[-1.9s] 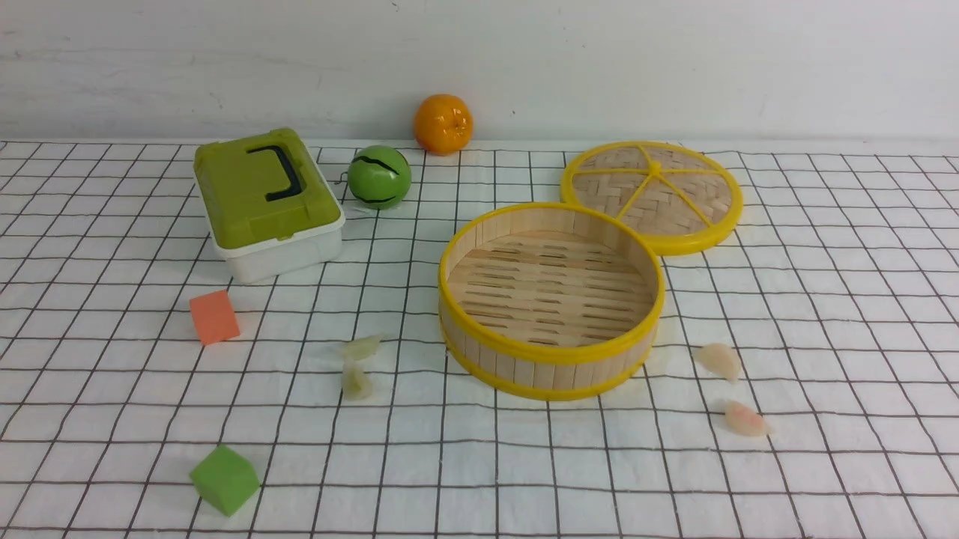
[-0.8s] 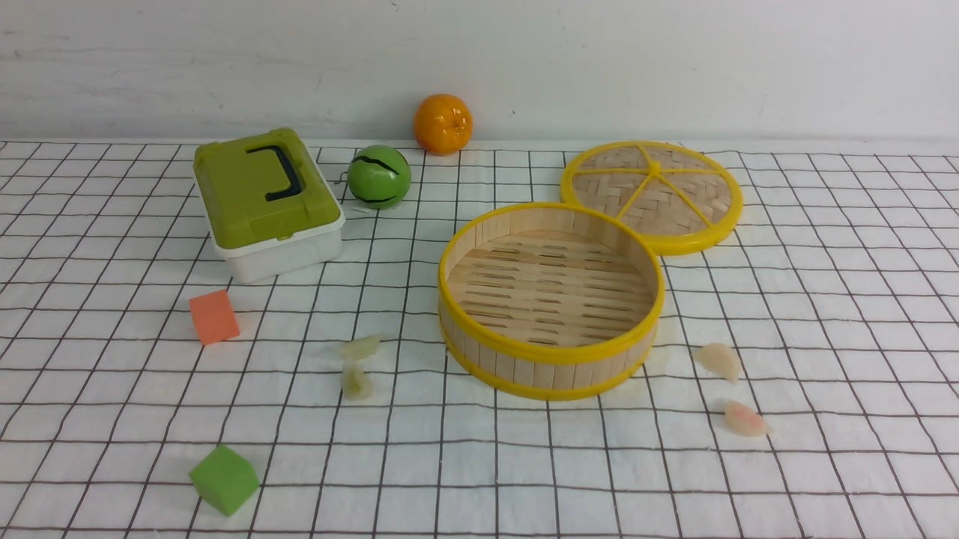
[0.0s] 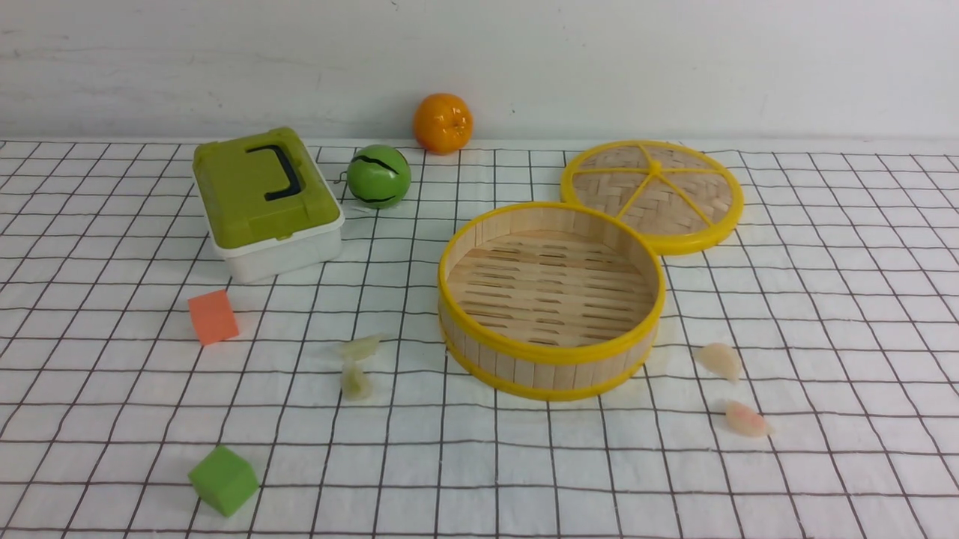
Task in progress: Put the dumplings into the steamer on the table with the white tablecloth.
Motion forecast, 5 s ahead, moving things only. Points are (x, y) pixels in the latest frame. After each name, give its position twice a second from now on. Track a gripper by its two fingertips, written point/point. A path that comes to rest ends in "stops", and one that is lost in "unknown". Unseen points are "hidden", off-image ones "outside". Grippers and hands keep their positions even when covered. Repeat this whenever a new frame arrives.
pale green dumpling: (357, 383) (357, 383) (357, 383) (357, 383) (357, 385) (359, 396) (358, 403) (355, 404) hidden hidden hidden
robot's left gripper: outside outside (235, 363)/(235, 363) (347, 361)/(376, 359) (340, 374)/(370, 370) (370, 368)/(370, 368) (352, 360)/(366, 362) (350, 406)/(373, 411) (491, 256)/(515, 255) (486, 280)/(510, 281) (393, 198)/(442, 210)
robot's right gripper: outside outside outside outside outside stops

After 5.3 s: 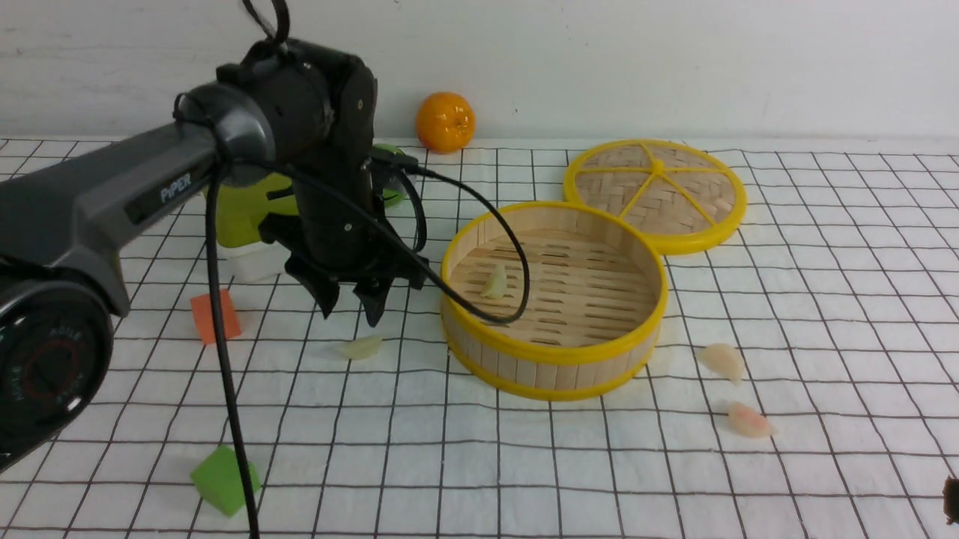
pale green dumpling: (360, 349) (360, 349) (361, 347) (523, 250) (541, 283) (547, 281) stops
pink dumpling: (746, 419) (746, 419) (746, 419) (746, 419) (746, 419) (746, 419) (746, 419) (748, 420) (707, 318) hidden hidden
robot's left gripper: (339, 302)/(379, 316) (342, 342)/(378, 358) (358, 347)/(376, 353) (525, 254)/(545, 254) (528, 285)/(551, 288) (517, 196)/(566, 204) (382, 87)/(382, 87) (65, 394)/(65, 394) outside outside outside
robot's right gripper: (952, 496)/outside (950, 495)/outside (950, 495)/outside (950, 493)/outside (950, 493)/outside (923, 517)/(941, 516) (793, 427)/(830, 418) (720, 411)/(749, 392) (711, 352)/(726, 345) (568, 258)/(584, 255) (567, 247)/(602, 241)

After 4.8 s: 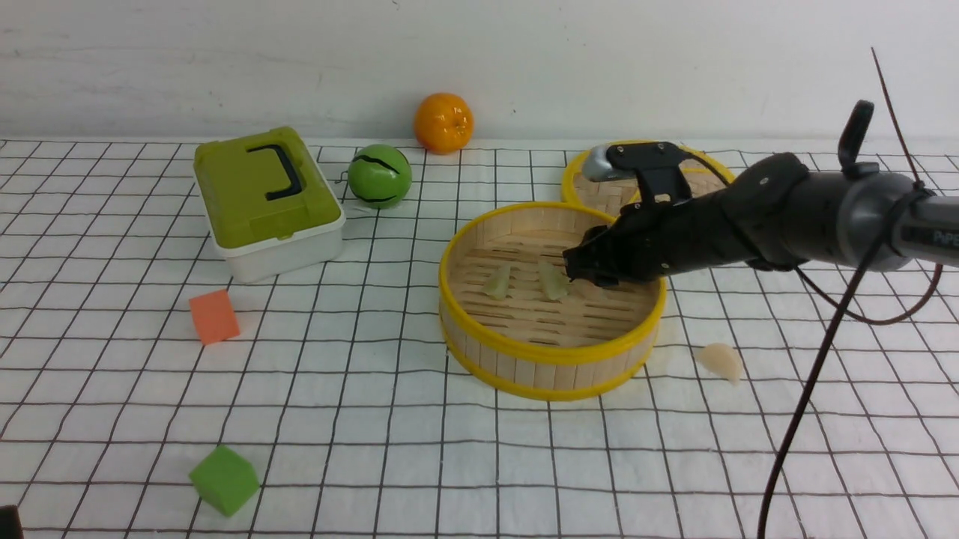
pink dumpling: (721, 361) (721, 361) (725, 362) (694, 328) (663, 294) (632, 260) (617, 265) stops
robot's right gripper: (568, 268)/(591, 265) (672, 236)/(704, 214) (706, 361)/(723, 349) (695, 266)/(709, 261) (587, 261)/(598, 252) (608, 249)/(632, 234) outside outside outside outside outside

